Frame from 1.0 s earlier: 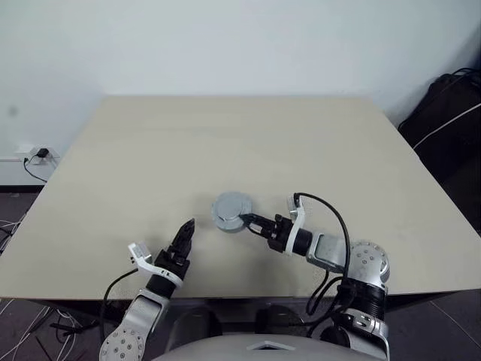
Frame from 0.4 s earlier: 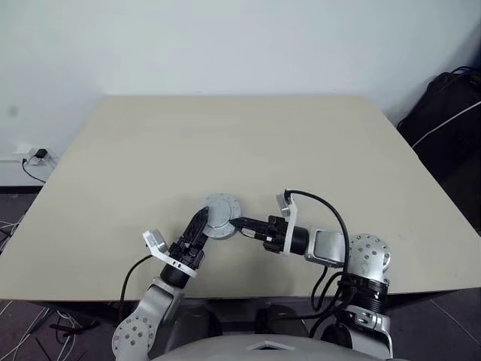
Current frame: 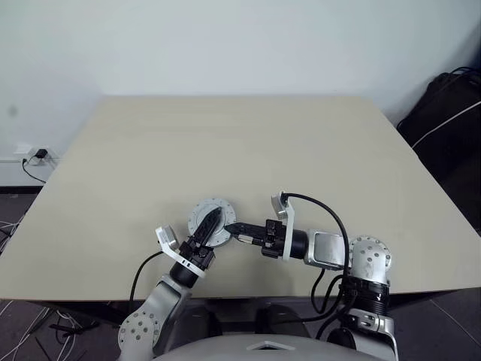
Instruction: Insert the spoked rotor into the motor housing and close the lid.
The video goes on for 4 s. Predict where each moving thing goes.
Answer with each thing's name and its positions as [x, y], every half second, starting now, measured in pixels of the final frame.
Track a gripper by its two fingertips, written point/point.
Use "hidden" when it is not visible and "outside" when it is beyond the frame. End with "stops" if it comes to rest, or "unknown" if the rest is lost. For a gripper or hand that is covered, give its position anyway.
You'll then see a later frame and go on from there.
round gray motor housing with lid: [212, 222] [211, 221] [194, 209] [182, 196] [188, 188] [193, 191] [190, 197] stops
left gripper: [221, 207]/[216, 224] [218, 209]/[215, 220] [199, 197]/[198, 207] [186, 186]/[185, 196] [194, 176]/[188, 187] [200, 186]/[183, 197] [195, 220]/[167, 229] [187, 214]/[156, 218] [183, 211]/[150, 211]
right gripper: [224, 227]/[228, 232] [222, 228]/[228, 233] [234, 224]/[252, 213] [251, 218]/[277, 204] [260, 218]/[287, 206] [261, 220]/[288, 209] [259, 221]/[286, 212] [273, 213]/[303, 208] [283, 208]/[314, 208]

